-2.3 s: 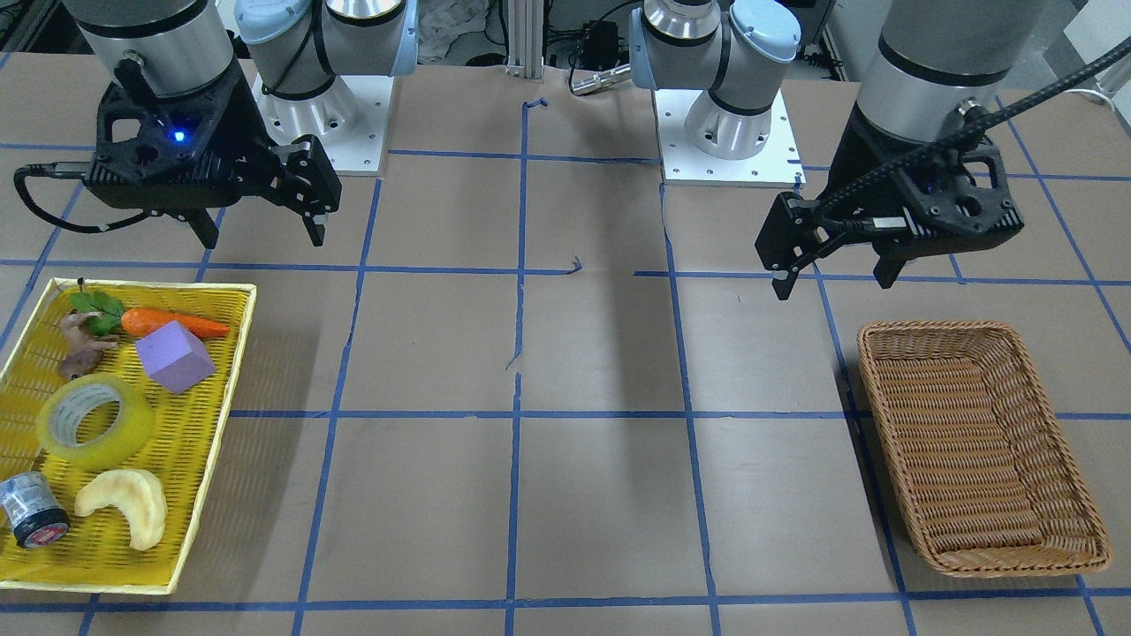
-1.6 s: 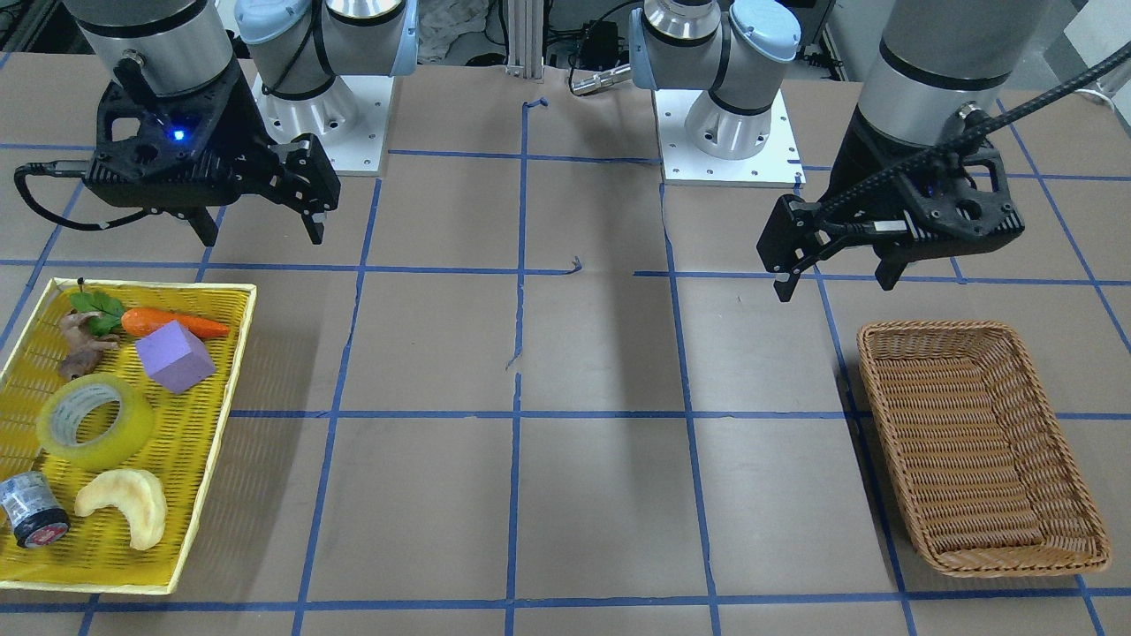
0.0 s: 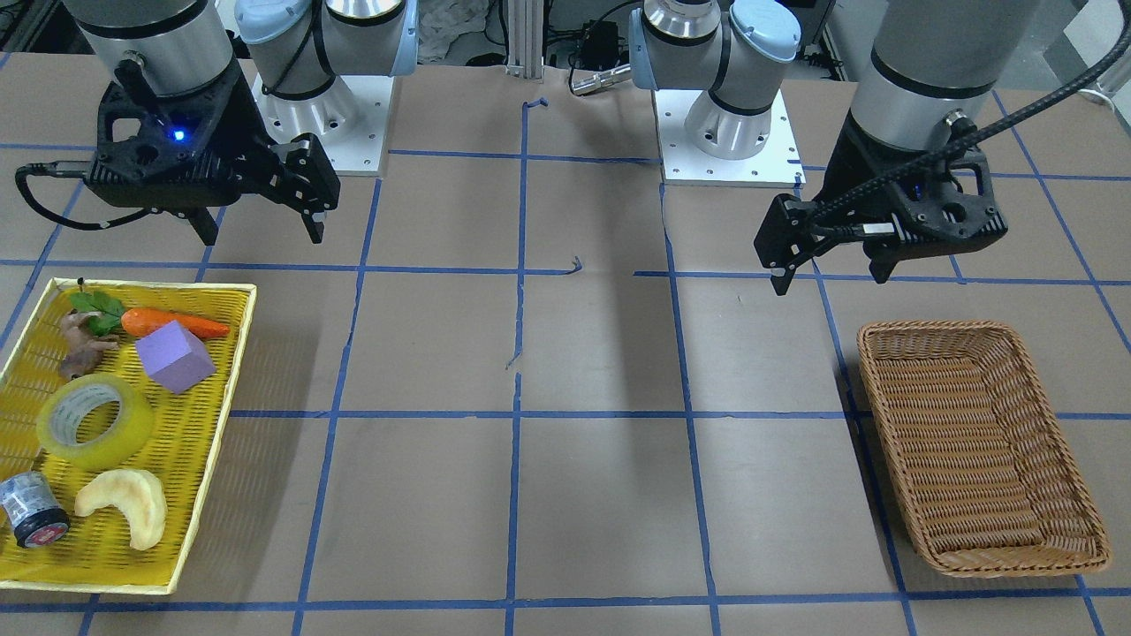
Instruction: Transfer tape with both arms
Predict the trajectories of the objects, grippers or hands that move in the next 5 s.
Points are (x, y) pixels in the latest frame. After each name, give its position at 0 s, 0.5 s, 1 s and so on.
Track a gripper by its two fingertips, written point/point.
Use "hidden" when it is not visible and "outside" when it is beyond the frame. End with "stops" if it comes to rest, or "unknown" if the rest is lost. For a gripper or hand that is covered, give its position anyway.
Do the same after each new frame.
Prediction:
robot's left gripper: (872, 277)/(783, 289) (866, 254)/(778, 265) (892, 222)/(800, 237) (887, 219)/(794, 233) (885, 214)/(793, 228) (880, 212)/(788, 226) (870, 206)/(780, 218) (866, 205)/(776, 217) (853, 206)/(765, 216) stops
robot's right gripper: (316, 237)/(220, 239) (318, 235)/(222, 237) (316, 235)/(220, 236) (279, 233)/(181, 233) (171, 268)/(70, 277) (75, 332)/outside (61, 394)/outside (78, 407)/(8, 444) (84, 415)/(37, 439) (70, 424)/(53, 433) (46, 423)/(29, 431)

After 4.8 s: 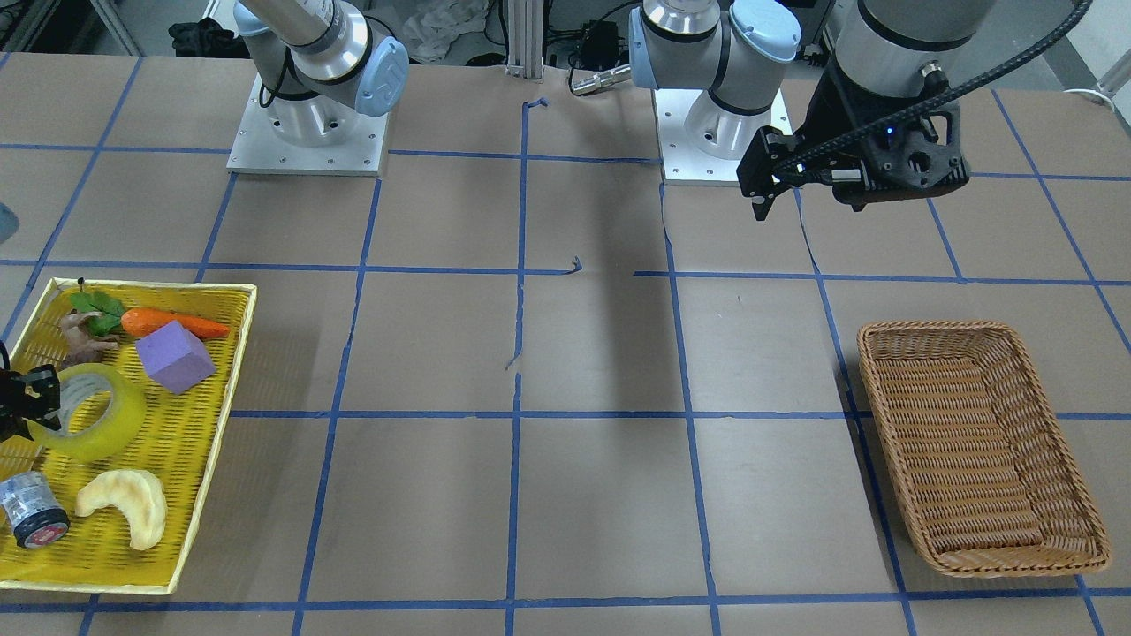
yellow tape roll: (90, 412) (118, 408) (146, 404) (280, 396) (451, 387) (500, 369) (509, 348) (514, 337) stops
robot's left gripper: (849, 205)/(762, 214) (851, 218)/(764, 228) (852, 238)/(765, 249) (849, 240)/(767, 252) (848, 246)/(767, 258) (851, 246)/(770, 258) (853, 245)/(772, 258) (851, 258)/(771, 271) (761, 302)/(680, 305) (620, 346)/(549, 341) (582, 335)/(520, 330)
robot's right gripper: (58, 424)/(41, 431) (32, 419)/(14, 428) (85, 415)/(66, 424) (258, 415)/(240, 421) (430, 397)/(414, 399) (496, 358)/(481, 360) (498, 333)/(484, 335) (512, 333)/(464, 340) (447, 312)/(372, 315) (360, 249)/(273, 248) (342, 221)/(248, 220)

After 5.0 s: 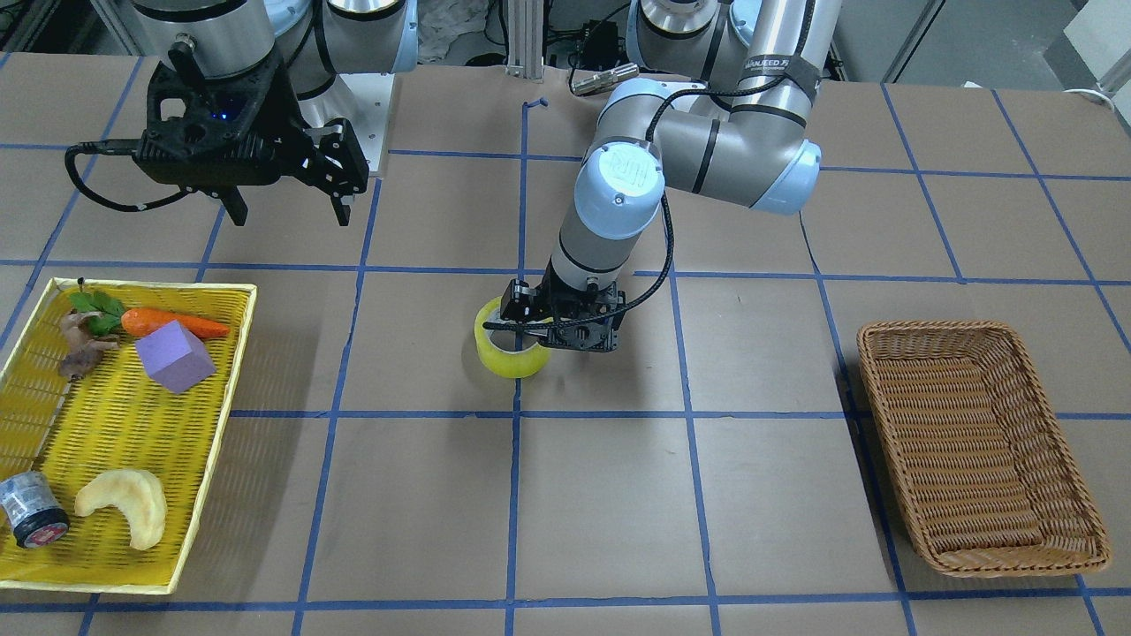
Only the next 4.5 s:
yellow tape roll: (514, 337) (508, 336) (504, 334) (614, 353) (725, 372) (814, 393) (896, 415) (978, 436) stops
robot's left gripper: (584, 337)/(521, 331) (571, 331)/(514, 326) (548, 332)/(527, 330) (564, 338)/(550, 337) (746, 361)/(729, 362) (982, 384)/(965, 385) (1061, 398)/(1045, 399) (1089, 401)/(1031, 405) (1058, 316)/(979, 328) (880, 279)/(795, 282)

